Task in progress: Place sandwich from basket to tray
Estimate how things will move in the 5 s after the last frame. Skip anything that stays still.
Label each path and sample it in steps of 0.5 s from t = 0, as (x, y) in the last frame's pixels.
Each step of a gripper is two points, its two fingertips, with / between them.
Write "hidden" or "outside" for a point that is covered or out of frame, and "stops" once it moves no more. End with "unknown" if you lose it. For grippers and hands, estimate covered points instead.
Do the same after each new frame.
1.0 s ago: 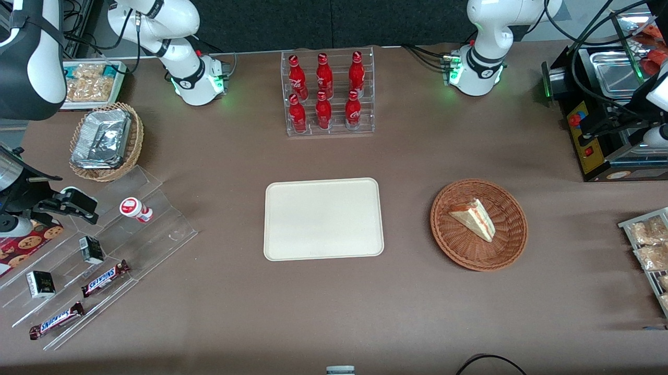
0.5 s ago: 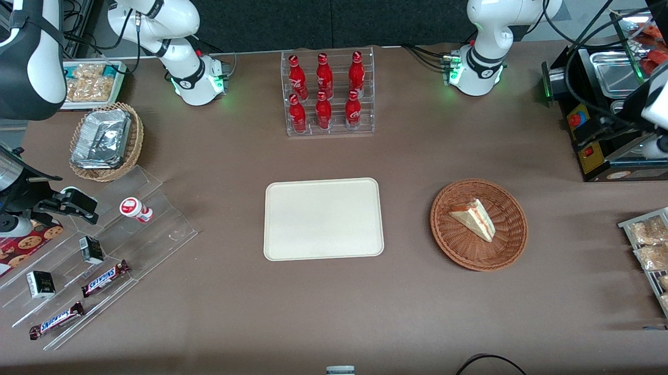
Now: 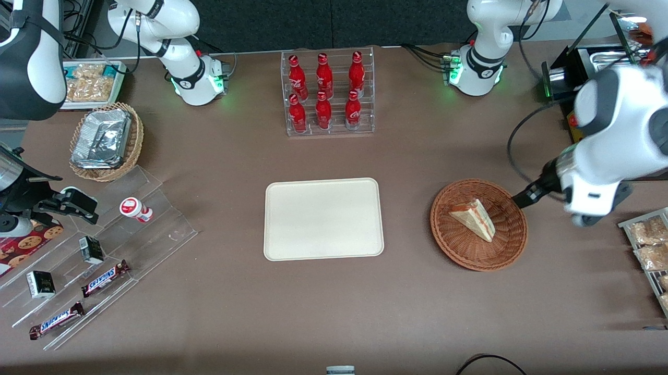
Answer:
triangular sandwich: (474, 219) (474, 219) (474, 219) (463, 221) (412, 220) (361, 220) (324, 220) stops
gripper: (515, 200)/(541, 179) (481, 224)/(500, 203) (466, 224)/(482, 204) (469, 221)/(475, 213) (451, 217)/(456, 213) (357, 206)/(363, 204) (317, 202)/(322, 201) (322, 211)/(327, 210) (314, 212)/(334, 210) (359, 214)/(392, 207) (485, 194)/(520, 189)

